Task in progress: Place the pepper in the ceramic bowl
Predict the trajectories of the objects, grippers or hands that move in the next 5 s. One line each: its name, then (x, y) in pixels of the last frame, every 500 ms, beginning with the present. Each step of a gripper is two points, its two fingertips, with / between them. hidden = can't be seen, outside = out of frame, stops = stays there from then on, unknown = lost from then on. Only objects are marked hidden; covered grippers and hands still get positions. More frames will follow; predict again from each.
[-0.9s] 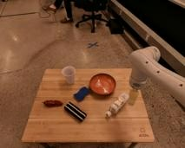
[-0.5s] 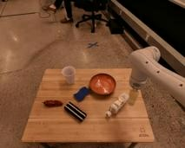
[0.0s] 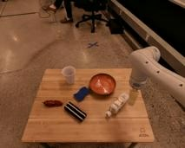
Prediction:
robot's right gripper: (134, 88)/(132, 105) (134, 88)/(132, 106) (134, 88)/(132, 106) (134, 88)/(132, 106) (126, 86)/(124, 103) (107, 85)/(105, 102) (92, 89)/(89, 106) (84, 90)/(81, 108) (83, 90)/(81, 108) (79, 87)/(76, 105) (73, 91)/(69, 109)

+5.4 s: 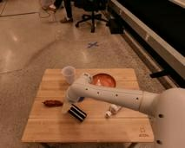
dark red pepper: (53, 103) (53, 103) (53, 103) (53, 103) (52, 104) (52, 103) (59, 96) (72, 88) (87, 83) (95, 81) (99, 81)
robot's right gripper: (68, 94)/(64, 113) (65, 95)/(62, 113) (62, 96)/(58, 114) (59, 97)/(57, 115) (57, 102)/(56, 112) (58, 103)/(57, 105) (62, 96)/(62, 97) (75, 88)/(75, 89) (91, 83)/(91, 84) (100, 79)/(98, 85) (105, 74)/(100, 88)

